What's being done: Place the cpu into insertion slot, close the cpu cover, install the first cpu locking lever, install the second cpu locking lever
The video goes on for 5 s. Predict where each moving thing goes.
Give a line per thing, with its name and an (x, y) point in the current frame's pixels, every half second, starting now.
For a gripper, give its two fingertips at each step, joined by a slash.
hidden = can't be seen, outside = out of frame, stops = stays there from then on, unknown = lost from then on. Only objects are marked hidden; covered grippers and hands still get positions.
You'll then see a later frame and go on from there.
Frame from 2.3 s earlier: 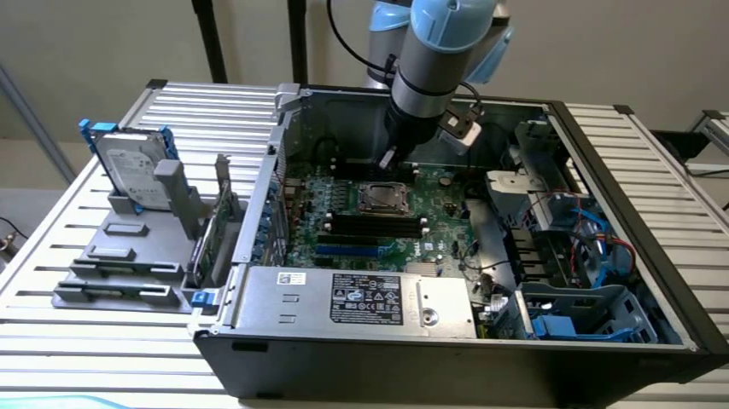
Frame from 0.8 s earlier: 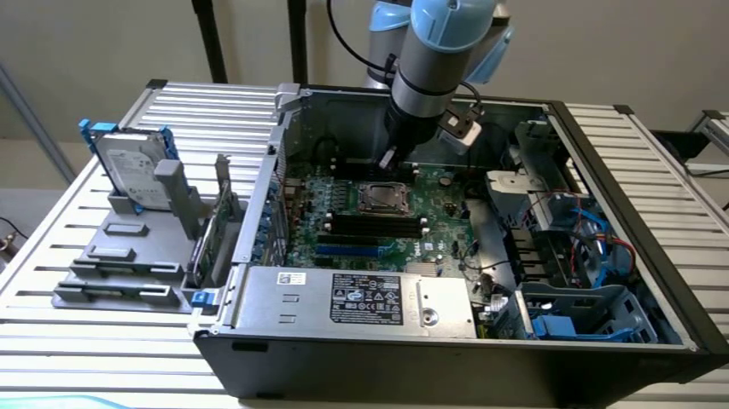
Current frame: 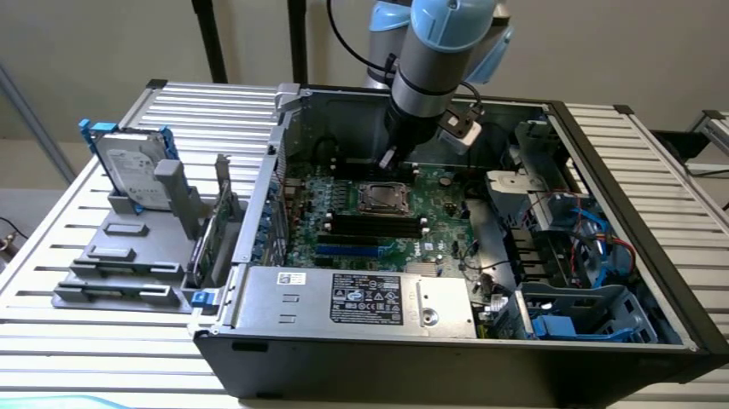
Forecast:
gripper: (392, 176)/(392, 176) (393, 179)/(393, 179) (392, 181)/(392, 181) (387, 181)/(387, 181) (382, 181)/(383, 181) (380, 182)/(380, 182) (377, 184)/(377, 184) (375, 187)/(375, 187) (373, 193)/(373, 193) (366, 197)/(366, 197) (366, 197)/(366, 197)

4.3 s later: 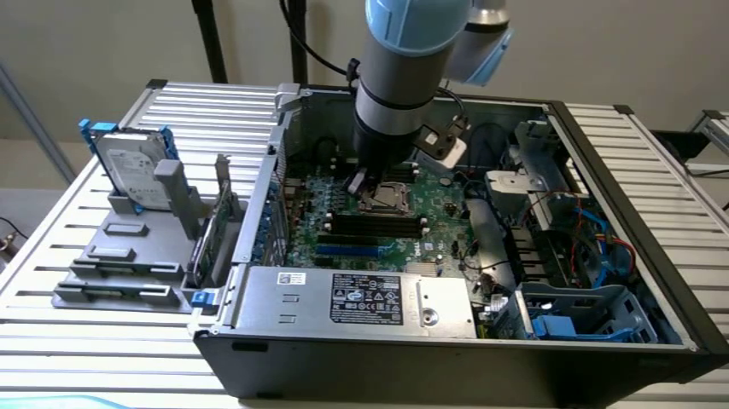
gripper: (368, 197)/(368, 196) (366, 197)/(366, 197) (366, 198)/(366, 197) (361, 200)/(361, 199) (359, 203)/(360, 203) (358, 207)/(359, 206) (357, 209)/(357, 209) stops

